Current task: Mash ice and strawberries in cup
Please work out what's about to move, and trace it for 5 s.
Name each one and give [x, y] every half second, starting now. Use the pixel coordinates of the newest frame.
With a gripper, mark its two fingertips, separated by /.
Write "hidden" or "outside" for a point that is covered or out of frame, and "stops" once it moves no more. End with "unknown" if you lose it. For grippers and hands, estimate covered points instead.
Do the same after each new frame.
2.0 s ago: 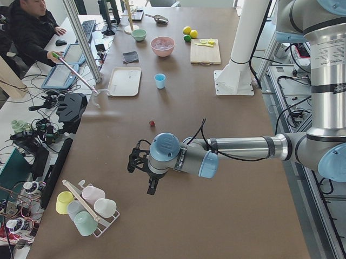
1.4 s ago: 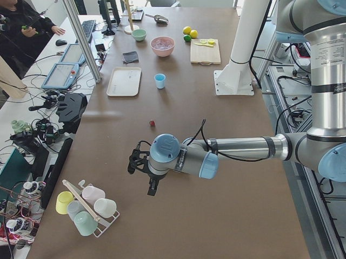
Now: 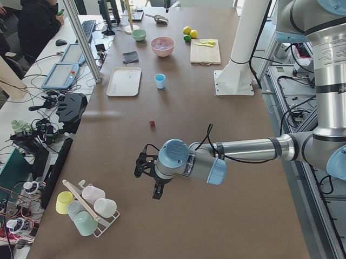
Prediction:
robot's right gripper: [167, 11]/[166, 7] [165, 29]/[162, 24] [163, 39]/[161, 33] [161, 42]/[159, 36] [158, 42]/[157, 37] [157, 42]/[157, 37] [155, 41]/[157, 36] [156, 42]/[158, 37] [157, 43]/[159, 38] stops

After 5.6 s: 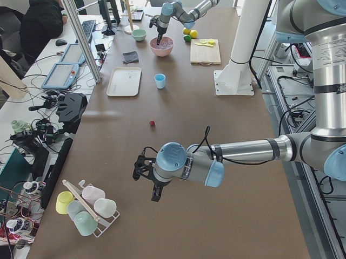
robot's right gripper: [158, 44]/[159, 42] [157, 43]/[158, 41] [155, 41]/[156, 39] [156, 49]/[157, 48] [159, 64]/[161, 63] [158, 73]/[159, 72] [158, 73]/[159, 72] [157, 69]/[160, 66] [158, 51]/[161, 46] [158, 43]/[161, 37] [160, 41]/[162, 36]

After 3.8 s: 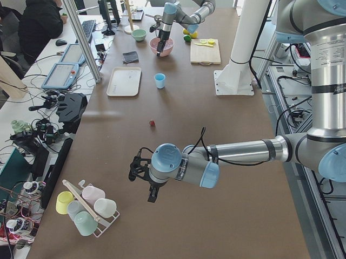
robot's right gripper: [157, 57]/[161, 53] [158, 44]/[160, 39] [159, 42]/[162, 36] [162, 43]/[164, 38] [164, 46]/[166, 41] stops

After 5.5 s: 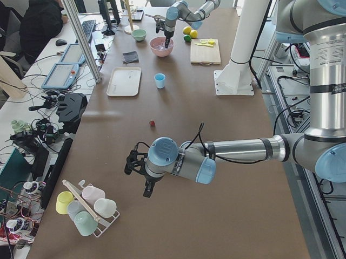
robot's left gripper: [147, 191]/[153, 171] [147, 191]/[152, 171] [147, 191]/[152, 171] [147, 192]/[153, 172] [148, 193]/[153, 173] [149, 195]/[154, 175] stops
robot's right gripper: [166, 47]/[167, 43] [167, 47]/[168, 44] [167, 47]/[167, 45] [162, 45]/[163, 43] [157, 52]/[158, 50] [156, 70]/[157, 69] [157, 75]/[158, 73] [156, 75]/[159, 71] [155, 62]/[158, 57] [160, 46]/[160, 40] [161, 42]/[162, 36]

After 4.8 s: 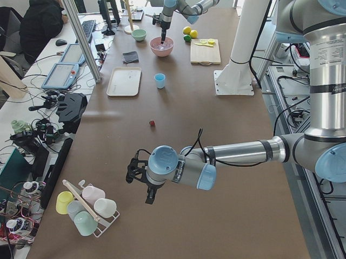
robot's right gripper: [162, 43]/[162, 36] [159, 41]/[162, 35] [163, 45]/[164, 38] [166, 45]/[165, 38] [167, 43]/[164, 36] stops

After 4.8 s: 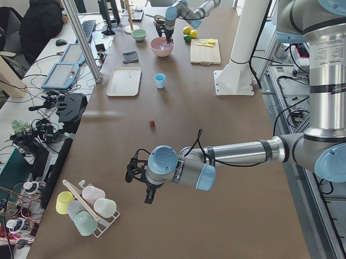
clear ice cube: [169, 44] [167, 43] [165, 41] [162, 52] [159, 65] [159, 71] [160, 74] hidden hidden hidden hidden
robot's left gripper: [149, 197]/[154, 177] [149, 197]/[154, 177] [149, 197]/[154, 176] [148, 196]/[153, 176] [146, 193]/[152, 173] [144, 190]/[150, 170] [144, 190]/[150, 170] [140, 187]/[146, 167] [134, 171]/[140, 153] [125, 144]/[131, 128] [129, 133]/[133, 119]
robot's right gripper: [168, 43]/[167, 40] [167, 40]/[166, 38] [163, 39]/[163, 37] [156, 58]/[156, 56] [155, 67]/[155, 66] [157, 72]/[157, 70] [159, 73]/[158, 71] [156, 68]/[155, 62] [152, 43]/[150, 38] [155, 15]/[153, 10] [161, 9]/[159, 4]

